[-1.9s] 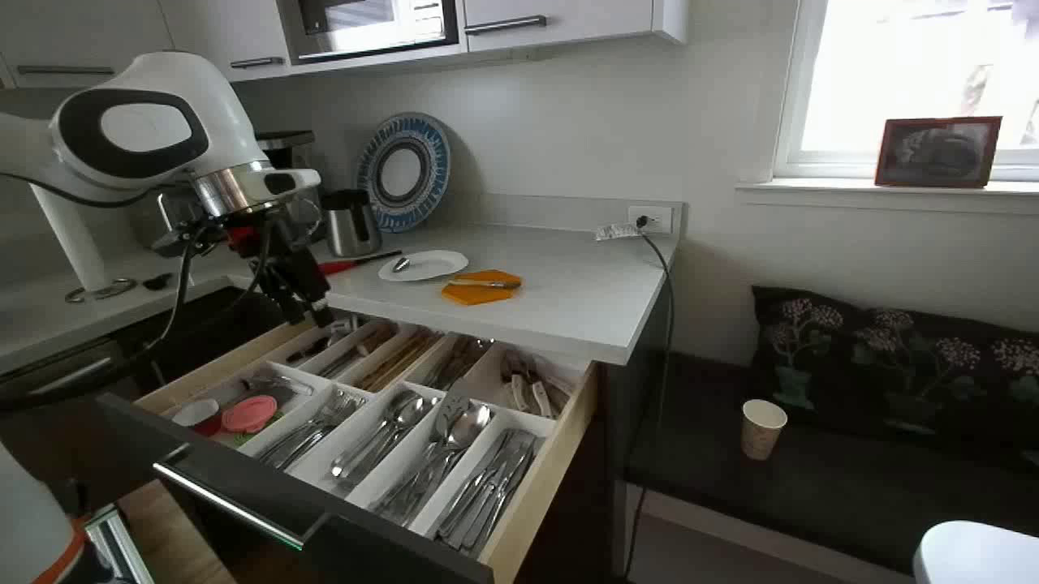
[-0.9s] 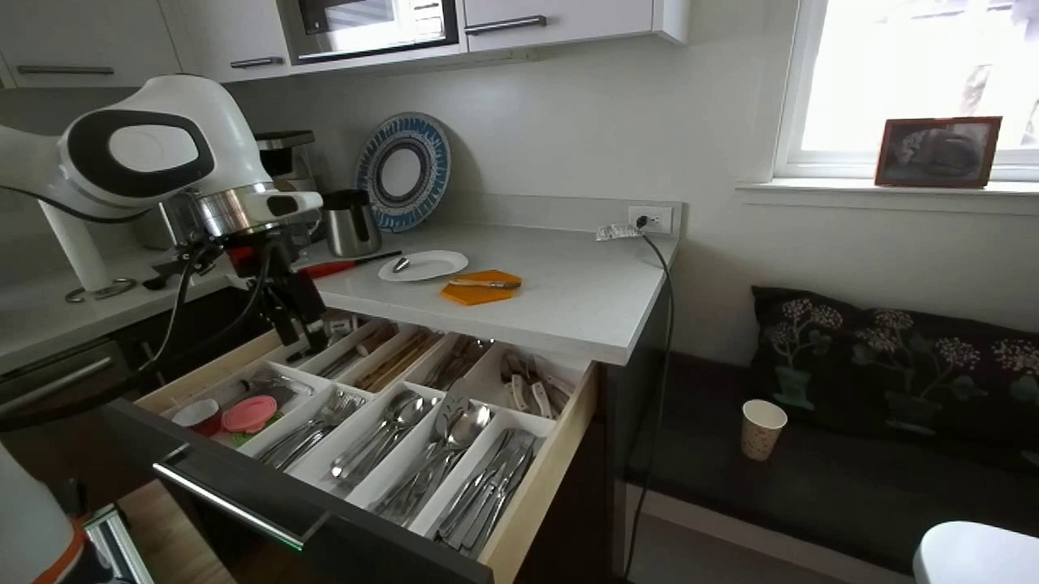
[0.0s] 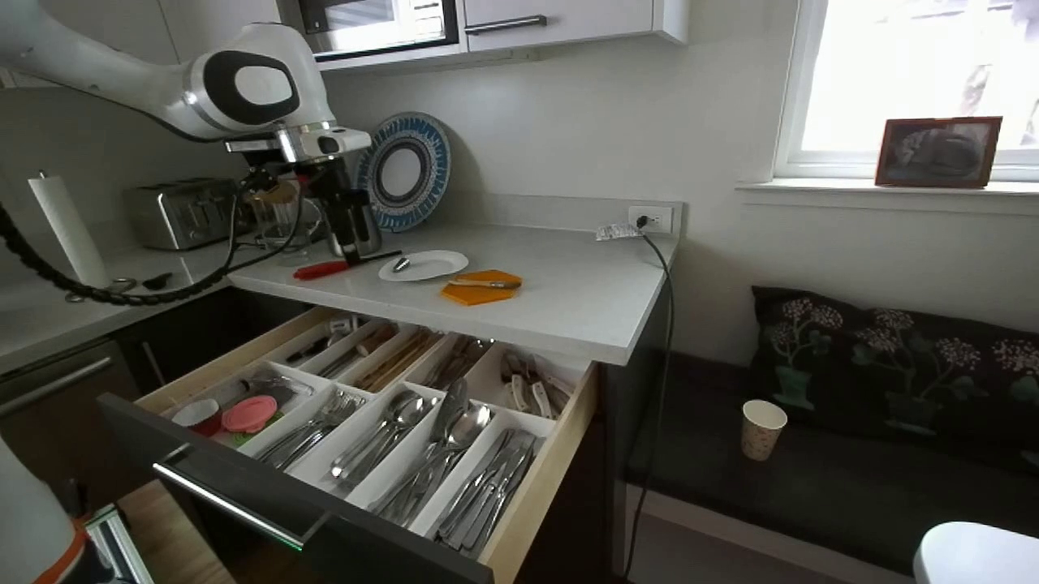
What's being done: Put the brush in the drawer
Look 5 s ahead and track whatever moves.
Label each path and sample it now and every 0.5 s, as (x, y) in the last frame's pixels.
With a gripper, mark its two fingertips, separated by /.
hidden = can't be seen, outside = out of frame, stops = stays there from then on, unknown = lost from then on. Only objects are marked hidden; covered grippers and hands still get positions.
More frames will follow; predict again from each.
small wooden-handled brush: (484, 284) (484, 284) (484, 284) (484, 284) (484, 284) (484, 284) (484, 284) (484, 283) (485, 282) (483, 278) (469, 265)
gripper: (356, 265)/(351, 254) (398, 258)/(406, 243) (428, 263)/(442, 248) (429, 261)/(443, 246) (430, 261)/(445, 247) (449, 277)/(461, 260) (464, 283)/(476, 265) (477, 284)/(485, 272) (482, 286)/(488, 276) (485, 278)/(487, 276) (472, 262)/(473, 260)

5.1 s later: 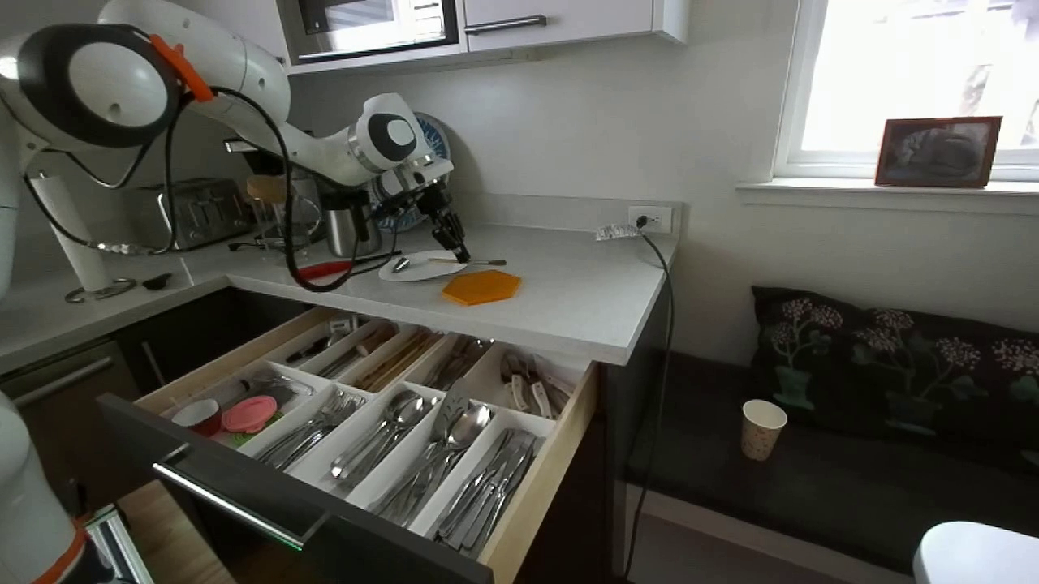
small wooden-handled brush: (468, 263) (425, 259) (372, 279) (298, 327) (272, 340) (265, 349) (250, 367) (235, 386) (232, 397) (247, 397) (262, 393)
gripper: (467, 261)/(468, 259) (423, 258)/(423, 256) (366, 279)/(367, 277) (294, 340)/(297, 336) (280, 339)/(283, 335) (268, 348)/(271, 345) (247, 375)/(251, 372) (240, 393)/(244, 389) (249, 395)/(251, 392) (265, 394)/(266, 390) (279, 394)/(281, 390)

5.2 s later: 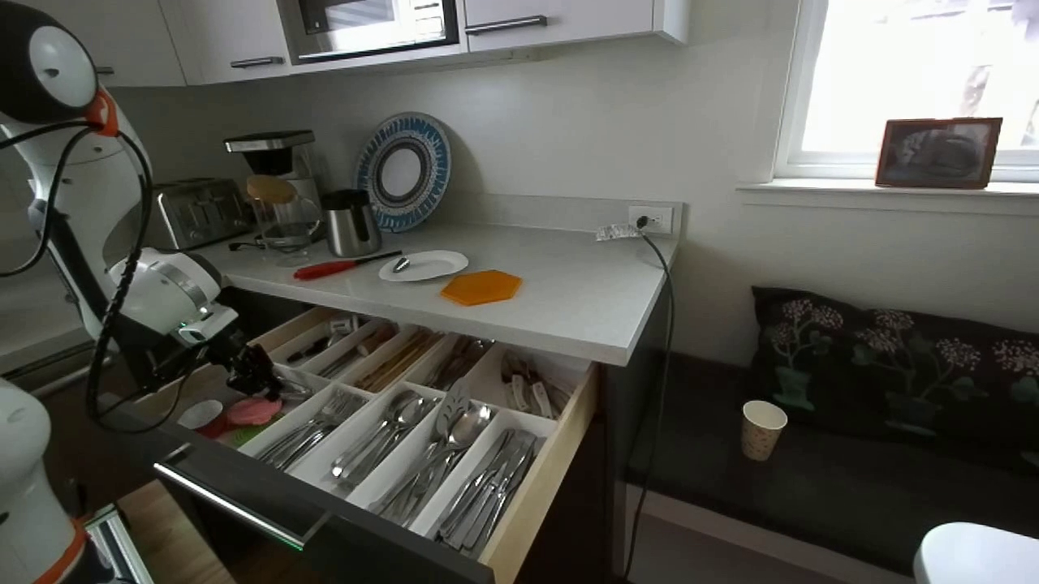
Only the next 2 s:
gripper: (278, 396)/(282, 388) (264, 381)/(271, 361) (247, 362)/(250, 345) (256, 338)/(246, 328) (294, 285)/(276, 277)

